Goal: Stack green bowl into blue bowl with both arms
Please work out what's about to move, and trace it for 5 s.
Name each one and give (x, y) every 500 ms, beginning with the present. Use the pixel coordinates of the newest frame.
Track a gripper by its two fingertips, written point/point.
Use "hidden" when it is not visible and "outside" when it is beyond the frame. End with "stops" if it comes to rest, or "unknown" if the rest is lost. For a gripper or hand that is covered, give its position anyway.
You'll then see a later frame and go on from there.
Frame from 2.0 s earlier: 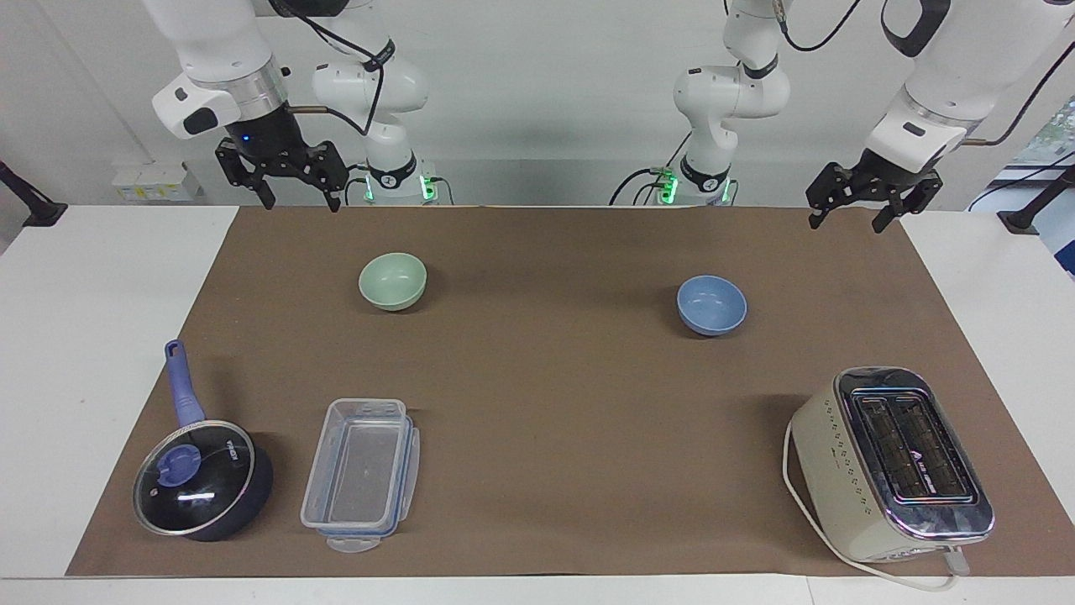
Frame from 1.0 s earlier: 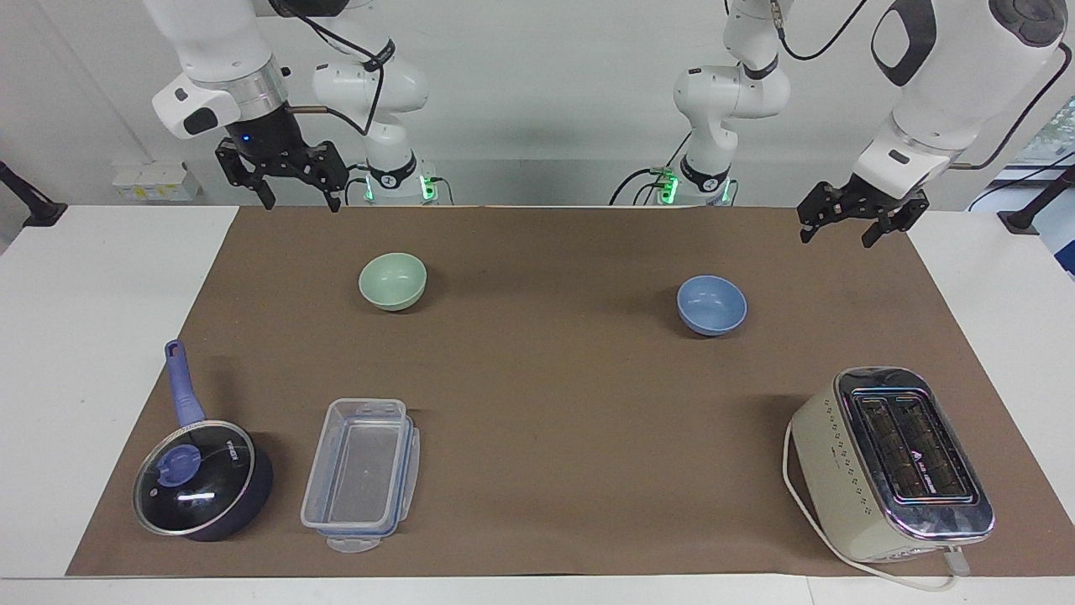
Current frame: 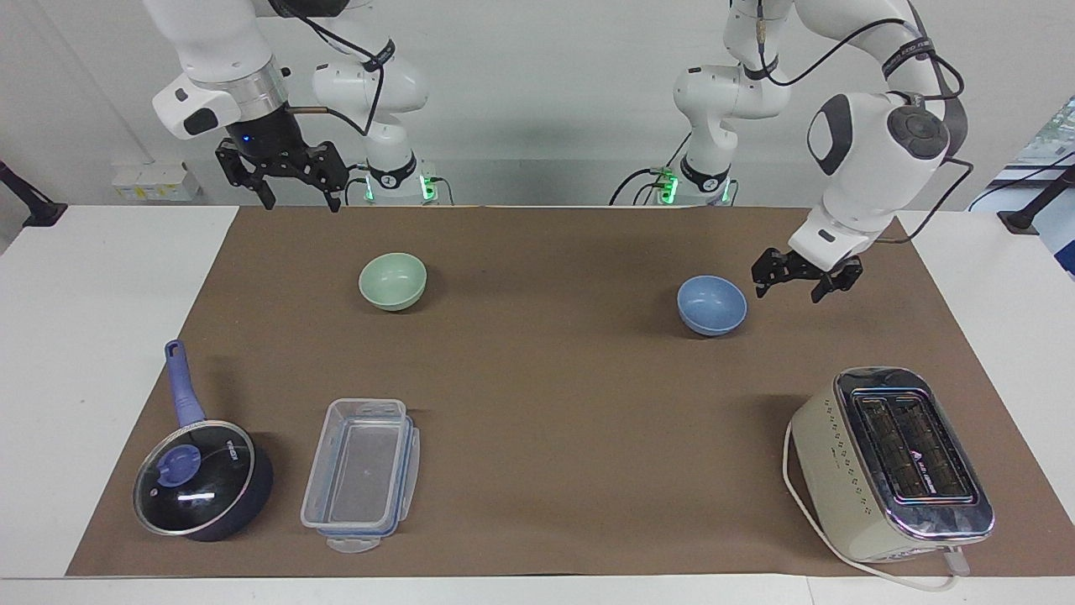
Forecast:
blue bowl: (712, 306) (712, 306) (712, 306) (709, 306) (697, 308) (698, 305) (705, 290) (670, 276) (613, 272) (576, 277) (567, 279)
right gripper: (759, 296)/(816, 302) (726, 314)/(779, 319) (716, 314)/(765, 319) (713, 316)/(748, 320) (721, 314)/(728, 317) (724, 310)/(731, 314) (734, 298)/(741, 301) (701, 283)/(707, 286) (641, 277)/(648, 281) (601, 280)/(608, 284) (586, 282)/(600, 286)

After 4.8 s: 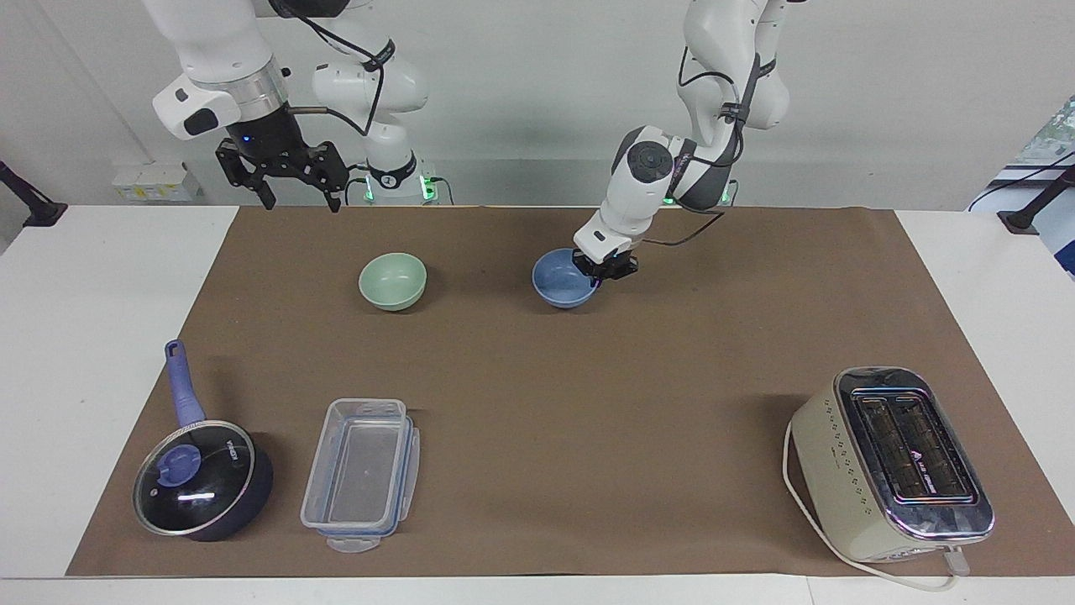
left gripper: (269, 208)/(334, 210) (269, 208)/(334, 210) (269, 208)/(334, 210) (267, 214)/(332, 217) (286, 239)/(344, 242) (313, 266)/(366, 268) (331, 281)/(382, 281) (340, 285)/(386, 285) (348, 287)/(385, 286) (364, 287)/(378, 286) (369, 286)/(376, 284)
right gripper: (590, 282)/(596, 286) (580, 281)/(608, 286) (594, 272)/(640, 276) (634, 272)/(688, 274) (721, 278)/(779, 281) (803, 280)/(860, 282) (840, 268)/(898, 270) (839, 251)/(899, 253) (833, 240)/(893, 241) stops

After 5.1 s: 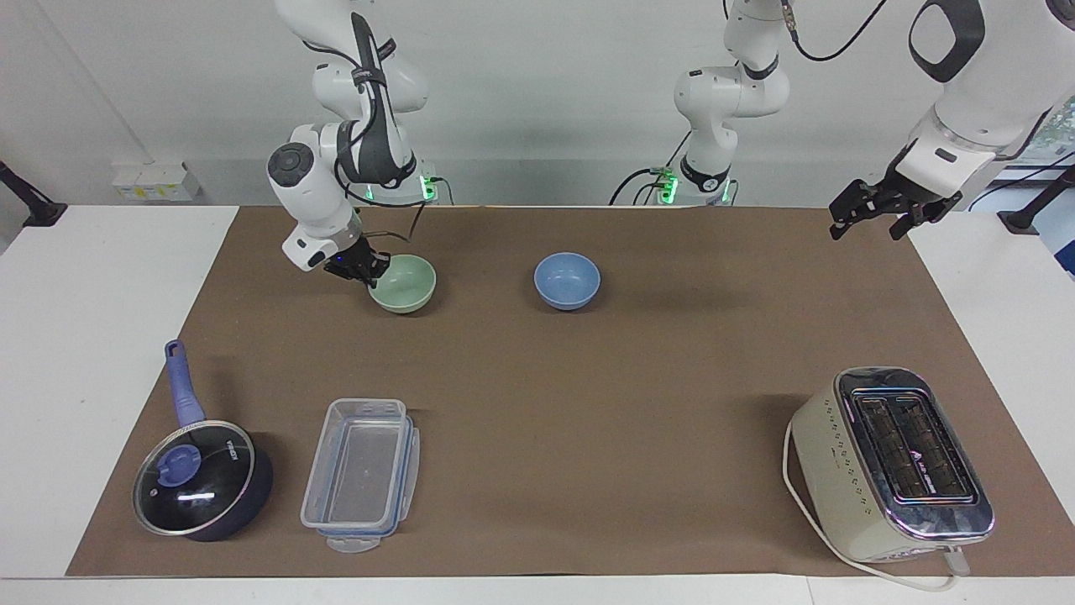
green bowl: (401, 284) (428, 264) (486, 253) (533, 251) (557, 258) (565, 262) (566, 267) stops
left gripper: (370, 286)/(376, 284) (394, 271)/(401, 268) (452, 259)/(459, 256) (497, 256)/(504, 252) (522, 263)/(529, 260) (531, 267)/(538, 263) (532, 271)/(539, 267) (534, 274)/(541, 271) (536, 276)/(542, 272) (525, 277)/(552, 274) (461, 279)/(509, 277)

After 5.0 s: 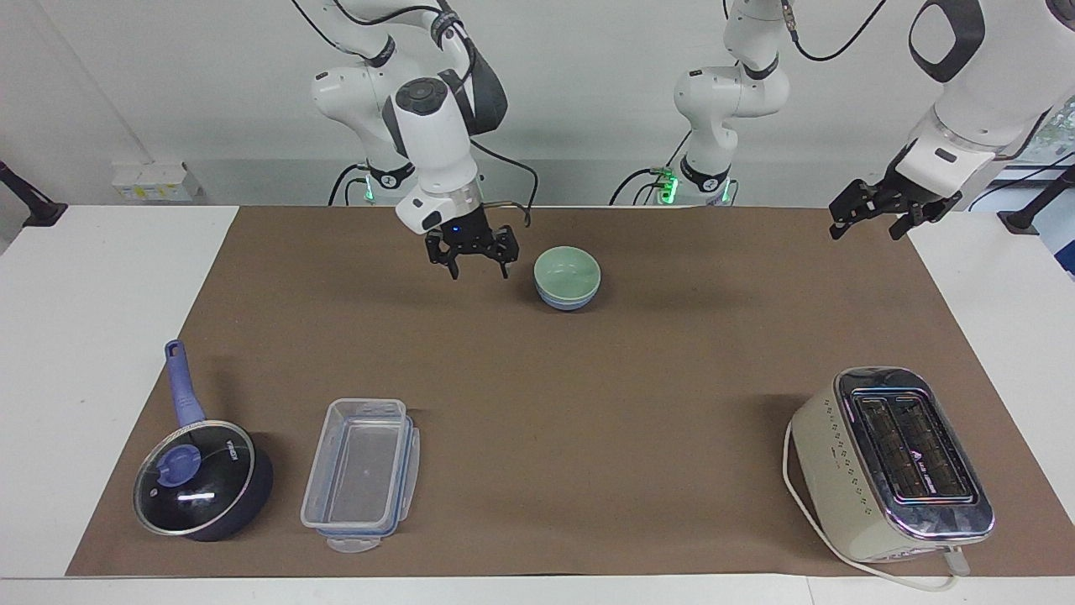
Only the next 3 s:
left gripper: (455, 279)/(506, 277) (358, 271)/(414, 271) (267, 222)/(332, 225) (246, 198)/(313, 204) (251, 203)/(317, 210) stops

